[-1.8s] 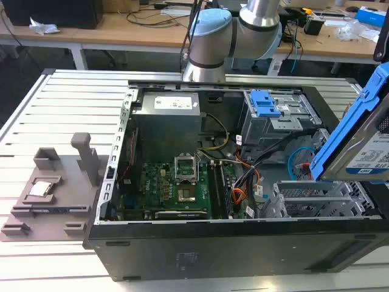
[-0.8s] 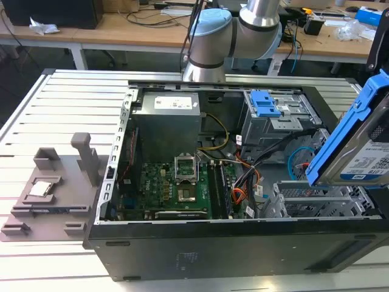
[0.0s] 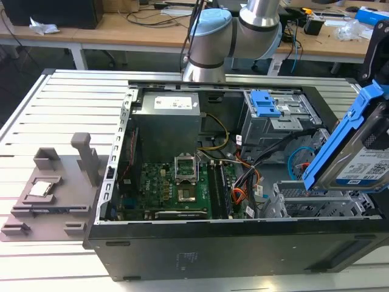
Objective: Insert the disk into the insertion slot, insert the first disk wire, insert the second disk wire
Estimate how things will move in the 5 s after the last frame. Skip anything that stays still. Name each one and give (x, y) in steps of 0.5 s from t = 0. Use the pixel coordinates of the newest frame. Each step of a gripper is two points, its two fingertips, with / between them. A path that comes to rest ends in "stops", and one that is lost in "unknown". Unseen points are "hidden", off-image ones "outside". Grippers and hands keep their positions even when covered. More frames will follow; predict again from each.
hard disk in blue caddy: (371, 144) (368, 147) (366, 150) (363, 153) (361, 156) (358, 158) (356, 159) (353, 161) (350, 162) (347, 160) (345, 157)
gripper: (357, 127)/(370, 144) (354, 131)/(366, 148) (352, 134)/(364, 151) (350, 136)/(362, 153) (348, 139)/(359, 156) (347, 140)/(358, 158) (343, 143)/(354, 160) (338, 144)/(349, 161) (336, 146)/(346, 163) (332, 143)/(342, 159) (329, 140)/(338, 157)

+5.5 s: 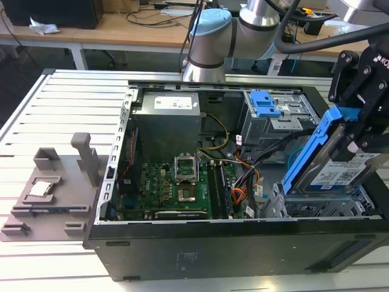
hard disk in blue caddy: (343, 155) (340, 159) (336, 162) (332, 166) (331, 168) (329, 171) (327, 174) (326, 175) (322, 181) (306, 205) (301, 212)
gripper: (327, 139)/(336, 155) (323, 142)/(332, 158) (320, 148)/(328, 163) (317, 152)/(325, 167) (315, 154)/(323, 169) (314, 156)/(322, 171) (312, 159)/(319, 175) (311, 161)/(318, 176) (311, 161)/(318, 177) (310, 159)/(319, 179) (312, 164)/(316, 174)

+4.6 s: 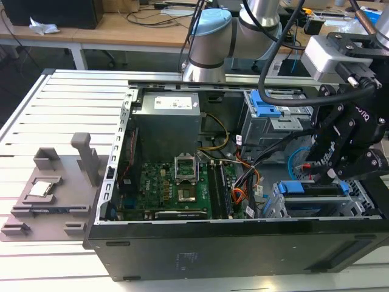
gripper: (310, 159)/(319, 179) (312, 166)/(316, 172) (314, 169)/(314, 169) (314, 169)/(314, 169) (323, 167)/(323, 168) (325, 169)/(325, 169) (324, 171)/(324, 171) (323, 172)/(323, 172) (323, 172)/(323, 172) (323, 172)/(323, 172) (321, 168)/(326, 177)

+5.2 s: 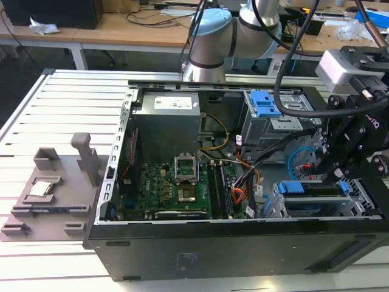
gripper: (321, 167)/(326, 178) (322, 164)/(328, 175) (320, 159)/(325, 171) (315, 161)/(320, 172) (313, 164)/(318, 174) (313, 164)/(318, 175) (314, 168)/(316, 171) (315, 168)/(316, 171) (315, 169)/(317, 173) (319, 177)/(321, 181) (322, 182)/(324, 186)

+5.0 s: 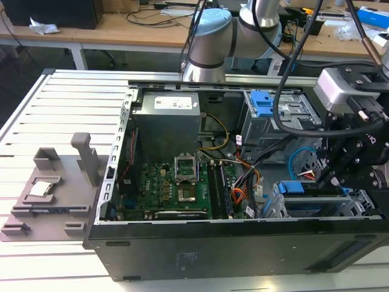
multicolored disk power cable: (309, 176) (314, 177) (318, 177) (318, 177) (317, 177) (317, 177) (316, 177) (315, 176) (314, 174) stops
gripper: (322, 182)/(324, 186) (332, 182)/(334, 186) (333, 183)/(335, 187) (332, 184)/(334, 188) (331, 185)/(333, 188) (331, 186)/(333, 189) (330, 186)/(332, 190) (330, 186)/(331, 190) (328, 182)/(329, 186) (325, 178)/(327, 181) (324, 175)/(326, 179)

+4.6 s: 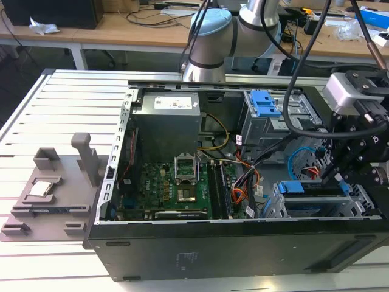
gripper: (325, 177)/(327, 180) (324, 175)/(326, 179) (324, 176)/(325, 180) (323, 177)/(325, 180) (322, 179)/(324, 182) (324, 180)/(325, 183) (323, 180)/(325, 184) (323, 177)/(327, 185) (329, 170)/(333, 178) (334, 163)/(338, 170) (338, 164)/(338, 165)

